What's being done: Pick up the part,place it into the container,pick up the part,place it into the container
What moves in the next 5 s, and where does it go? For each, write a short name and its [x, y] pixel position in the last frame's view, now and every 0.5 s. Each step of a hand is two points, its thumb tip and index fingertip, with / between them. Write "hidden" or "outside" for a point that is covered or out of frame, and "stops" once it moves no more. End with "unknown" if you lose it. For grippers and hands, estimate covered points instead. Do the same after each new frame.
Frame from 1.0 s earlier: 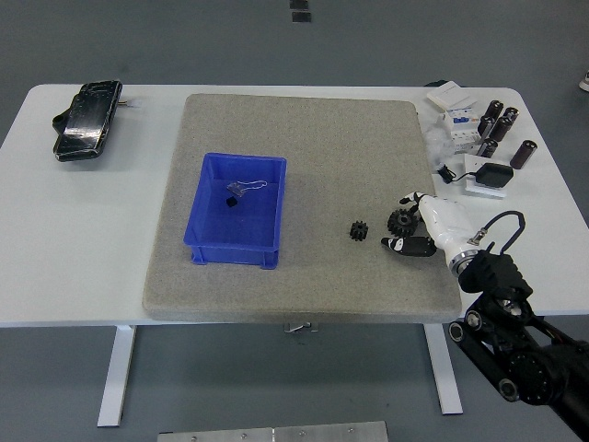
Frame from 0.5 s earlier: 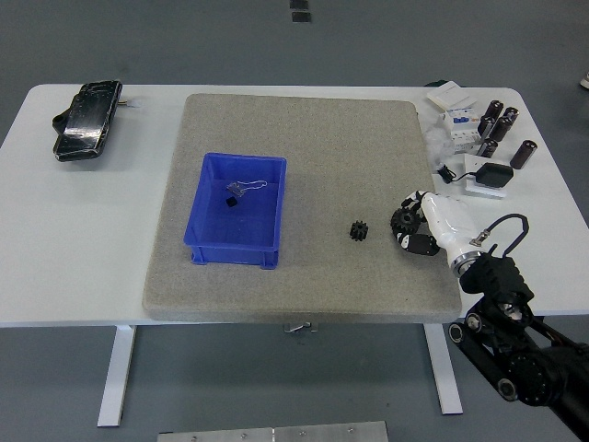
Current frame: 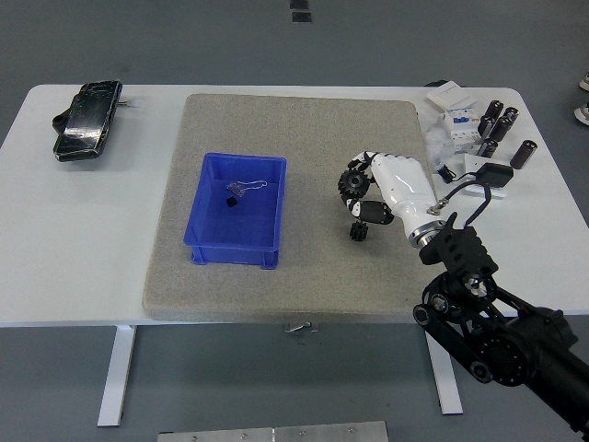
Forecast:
large black gear: [353, 184] [267, 192] [243, 222] [234, 236] stops
small black gear: [359, 230] hidden [359, 230] hidden [359, 230] [359, 230] [349, 223] [325, 205] [275, 209] [250, 227] [257, 243]
white and black robot hand: [348, 199]/[350, 168] [263, 209]/[258, 175] [245, 229]/[236, 192] [277, 211]/[277, 162] [350, 227]/[355, 192] [352, 237]/[354, 213] [343, 229]/[341, 214] [320, 212]/[316, 195] [271, 217]/[265, 198] [244, 225]/[239, 195] [273, 215]/[275, 175]

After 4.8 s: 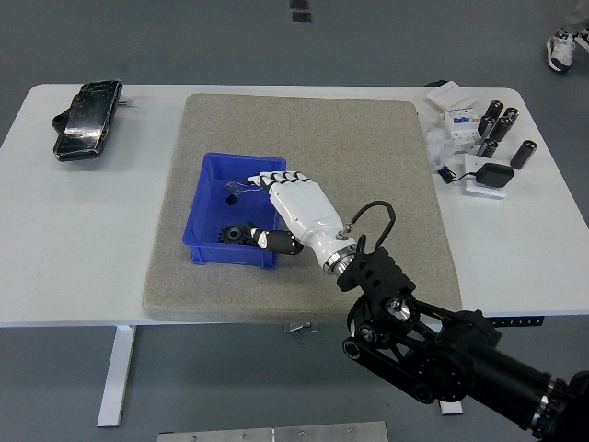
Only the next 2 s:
white and black robot hand: [248, 224]/[248, 180] [309, 201]/[316, 166] [387, 168]/[395, 155] [430, 163]/[436, 153] [455, 155]/[459, 146]

